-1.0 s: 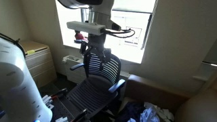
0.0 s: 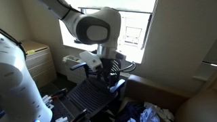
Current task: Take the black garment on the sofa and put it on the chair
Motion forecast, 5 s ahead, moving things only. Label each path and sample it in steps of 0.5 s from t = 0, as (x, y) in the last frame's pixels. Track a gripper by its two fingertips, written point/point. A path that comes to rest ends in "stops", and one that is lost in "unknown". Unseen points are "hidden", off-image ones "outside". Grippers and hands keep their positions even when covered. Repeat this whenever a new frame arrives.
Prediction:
gripper: (108, 91)/(99, 81) (108, 92)/(103, 83) (125, 92)/(122, 81) (132, 98)/(130, 87) (123, 104)/(122, 94) (125, 110)/(123, 101) (130, 111)/(130, 102) (134, 114)/(135, 105) (129, 120)/(131, 112) (131, 114)/(131, 111) (144, 94)/(144, 94)

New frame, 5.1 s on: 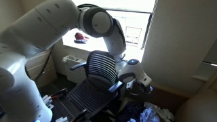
black garment: (132, 112) (132, 112) (132, 112) (132, 112) (132, 112) (132, 111) (136, 106) (148, 85) (138, 64) (134, 41) (132, 27)
light blue shirt: (147, 116) (147, 116) (147, 116) (147, 116) (147, 116) (147, 116) (145, 116) (144, 115) (142, 111) (141, 110) (140, 109)
gripper: (145, 92)/(145, 91) (135, 109)/(135, 105) (133, 116)/(133, 109) (130, 119)/(131, 111) (131, 117)/(132, 113) (134, 113)/(134, 113) (145, 89)/(145, 89) (151, 58)/(150, 58) (138, 30)/(138, 30) (130, 6)/(129, 6) outside

